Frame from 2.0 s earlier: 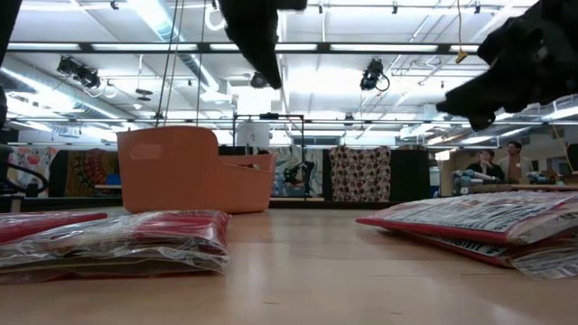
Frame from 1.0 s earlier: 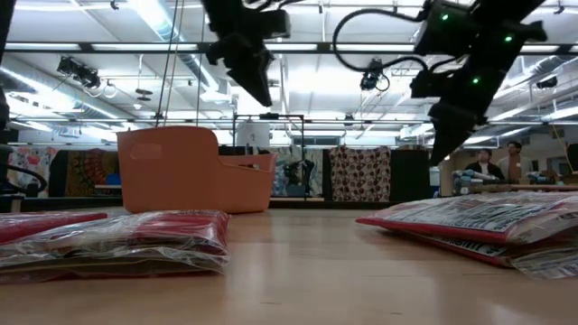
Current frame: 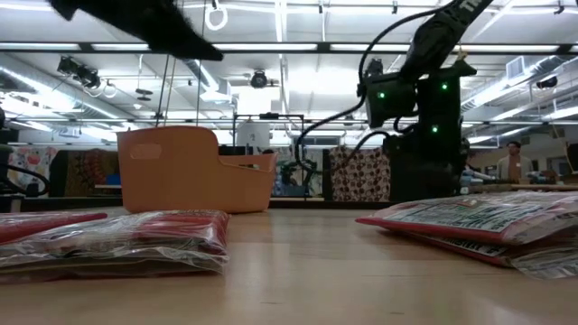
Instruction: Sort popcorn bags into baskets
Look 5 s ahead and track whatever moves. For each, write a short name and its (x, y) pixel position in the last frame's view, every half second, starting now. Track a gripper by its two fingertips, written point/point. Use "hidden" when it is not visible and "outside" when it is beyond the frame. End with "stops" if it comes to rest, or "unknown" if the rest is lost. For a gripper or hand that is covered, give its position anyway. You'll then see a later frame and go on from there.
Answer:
red popcorn bag: hidden hidden hidden (381, 188) (370, 203) (364, 211) (364, 212) (364, 210) (365, 206) (363, 181) (316, 135)
robot's left gripper: (221, 57)/(220, 56) (204, 85)/(203, 82) (201, 65)/(200, 62) stops
robot's right gripper: (438, 215)/(445, 203) (443, 221)/(445, 215) (428, 199)/(428, 198) (367, 142)/(367, 142) (347, 138)/(348, 137) (361, 183)/(364, 181) (338, 190)/(342, 190) (337, 212)/(341, 211) (340, 213)/(340, 213) (327, 165)/(327, 165) (294, 111)/(294, 110)

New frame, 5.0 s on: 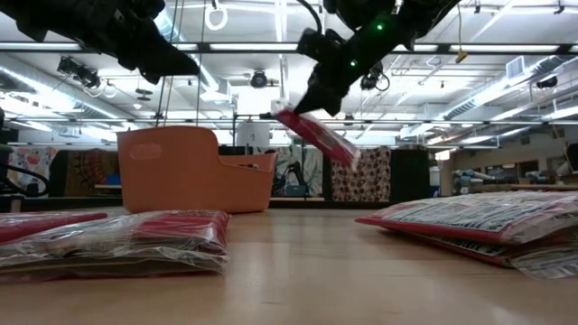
red popcorn bag: (316, 135) (284, 104) (246, 128) (220, 169) hidden hidden hidden hidden hidden hidden hidden
robot's left gripper: (200, 69)/(199, 66) (207, 44)/(206, 41) (208, 42)/(207, 38) (204, 56)/(203, 52) (203, 58)/(202, 55) (204, 58)/(202, 55) (204, 58)/(202, 55) (204, 56)/(203, 53) (205, 52)/(204, 48) stops
robot's right gripper: (294, 111)/(294, 110) (266, 77)/(266, 77) (218, 83)/(218, 83) (203, 138)/(202, 134) (227, 136)/(227, 125) (296, 163)/(289, 160) (430, 183)/(419, 182) (526, 196)/(516, 190) (544, 224)/(527, 205) (546, 238)/(532, 221) (525, 226)/(524, 224)

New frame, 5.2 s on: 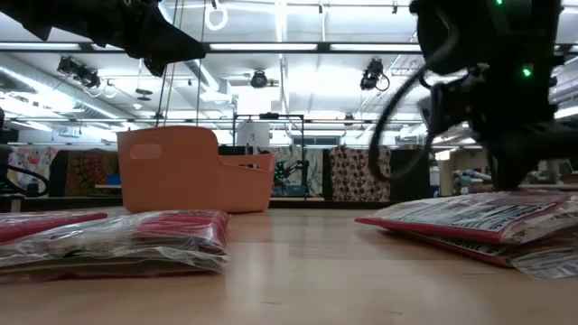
red and yellow popcorn bag: (529, 202) (478, 176) (408, 139) (323, 97) (238, 72) (224, 103) (210, 135) hidden hidden hidden hidden
robot's left gripper: (205, 52)/(204, 48) (205, 52)/(204, 48) (205, 52)/(204, 48) (205, 52)/(204, 48) (196, 18)/(193, 13) outside outside outside outside (170, 0)/outside (165, 7)/(161, 3)
robot's right gripper: (503, 197)/(502, 197) (455, 160)/(455, 159) (385, 101)/(385, 101) (313, 65)/(313, 65) (239, 29)/(239, 29) (214, 30)/(214, 30) (206, 85)/(206, 85) (247, 141)/(253, 146) (285, 129)/(290, 131) (334, 171)/(343, 170) (360, 184)/(377, 177)

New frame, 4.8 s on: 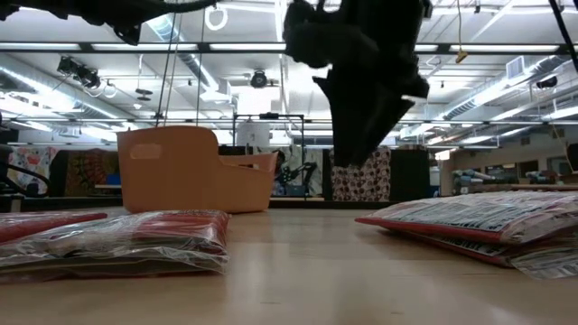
robot's left gripper: (167, 5)/(164, 1) (159, 16)/(155, 11) (149, 29)/(144, 24) (146, 37)/(141, 32) (146, 38)/(140, 34) (145, 40)/(139, 35) (152, 63)/(146, 59) (191, 66)/(185, 62) (251, 93)/(247, 90) (333, 128)/(331, 127) (377, 197)/(377, 198)
robot's right gripper: (343, 168)/(358, 166) (375, 201)/(393, 189) (391, 224)/(415, 206) (412, 246)/(431, 223) (441, 245)/(442, 240) (431, 178)/(431, 178) (457, 135)/(458, 133) (526, 115)/(529, 119) outside (569, 167)/(575, 196) outside

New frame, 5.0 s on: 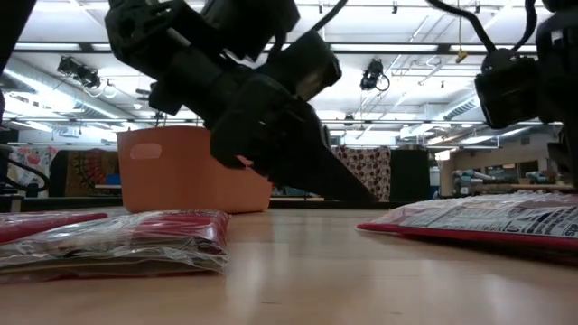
red popcorn bag with white label: (491, 220) (472, 229) (461, 226) (431, 201) (387, 164) (353, 125) (328, 78) (305, 46) (306, 49) (239, 51) (224, 94)
red popcorn bag with white label: (499, 243) (495, 241) (485, 239) (479, 236) (475, 233) stops
robot's left gripper: (377, 197)/(377, 198) (365, 222)/(364, 224) (355, 233)/(353, 236) (333, 217)/(330, 219) (273, 104)/(269, 101) (255, 51)/(249, 40) (265, 70)/(259, 41) (276, 30)/(271, 7) (274, 18)/(273, 15) (234, 36)/(234, 36) (221, 81)/(221, 82)
robot's right gripper: outside (535, 186)/(546, 221) (464, 175)/(476, 211) (438, 194)/(442, 209) (419, 174)/(420, 179) (372, 120)/(373, 122) (348, 76)/(347, 79) (313, 38)/(313, 42) (326, 36)/(326, 45) (368, 32)/(371, 45) (361, 71)/(363, 78)

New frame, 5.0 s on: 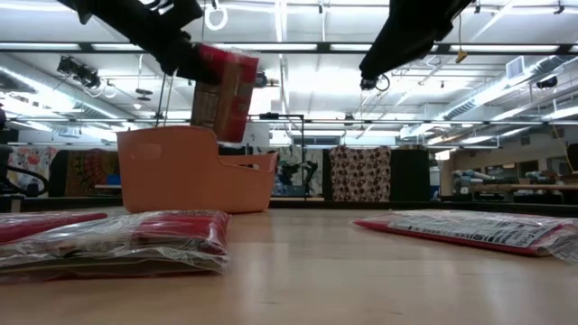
red popcorn bag with white label: (224, 94) (204, 103) (200, 123) (203, 144) (204, 148) (206, 149) (214, 158) (231, 175) stops
robot's left gripper: (221, 81)/(221, 82) (203, 95)/(204, 95) (199, 120)/(201, 120) (210, 125)/(214, 126) (222, 108)/(219, 99) (210, 107)/(213, 115) (222, 156)/(223, 160) (227, 125)/(222, 126) (224, 149)/(212, 153) (224, 165)/(214, 171) (207, 180)/(211, 183)
robot's right gripper: (361, 71)/(363, 78) (360, 71)/(362, 78) (348, 61)/(350, 69) (350, 58)/(352, 68) (350, 58)/(352, 67) (348, 55)/(350, 65) (339, 38)/(341, 50) (337, 34)/(338, 47) (336, 34)/(338, 47) (335, 33)/(337, 46) (332, 28)/(334, 41)

